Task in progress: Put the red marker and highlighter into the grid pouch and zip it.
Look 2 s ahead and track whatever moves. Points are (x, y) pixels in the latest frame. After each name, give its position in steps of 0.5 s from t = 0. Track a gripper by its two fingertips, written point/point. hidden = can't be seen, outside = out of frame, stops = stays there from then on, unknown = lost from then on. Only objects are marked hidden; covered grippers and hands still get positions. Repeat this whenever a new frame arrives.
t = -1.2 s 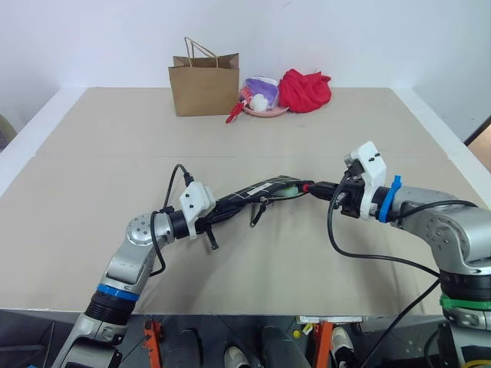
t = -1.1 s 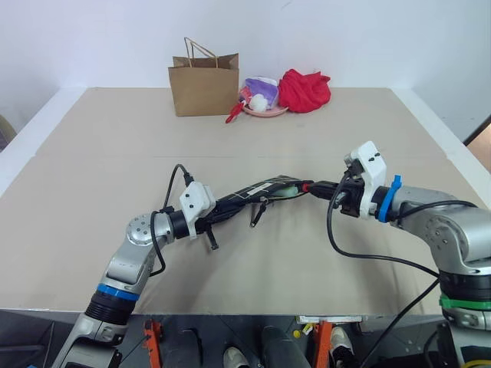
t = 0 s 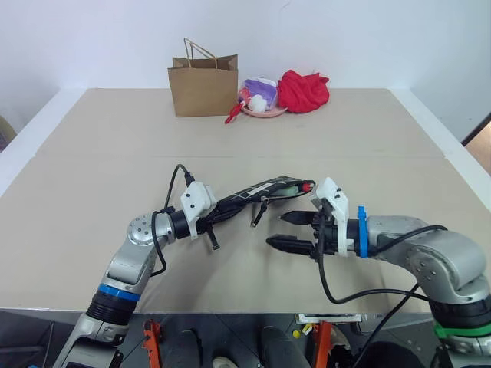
right gripper: (280, 217)/(265, 241) (271, 208)/(261, 221) (256, 202)/(255, 205) (286, 192)/(284, 195) (312, 184)/(311, 188)

